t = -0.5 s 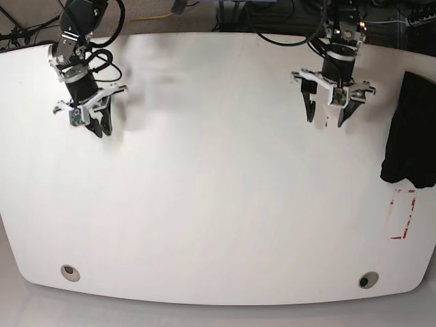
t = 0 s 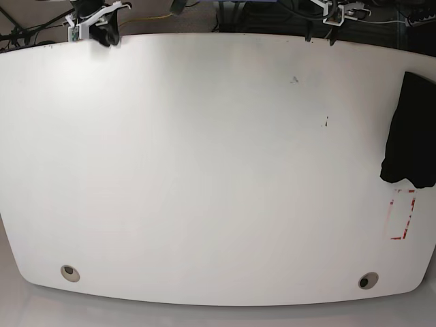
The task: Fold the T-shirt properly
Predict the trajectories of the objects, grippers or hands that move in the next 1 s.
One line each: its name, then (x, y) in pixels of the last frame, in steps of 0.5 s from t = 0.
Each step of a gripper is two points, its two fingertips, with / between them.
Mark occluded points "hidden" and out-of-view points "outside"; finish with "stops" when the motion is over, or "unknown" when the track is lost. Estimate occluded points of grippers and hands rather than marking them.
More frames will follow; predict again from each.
robot's left gripper: (333, 45)/(312, 41) outside outside
robot's right gripper: (113, 51)/(107, 52) outside outside

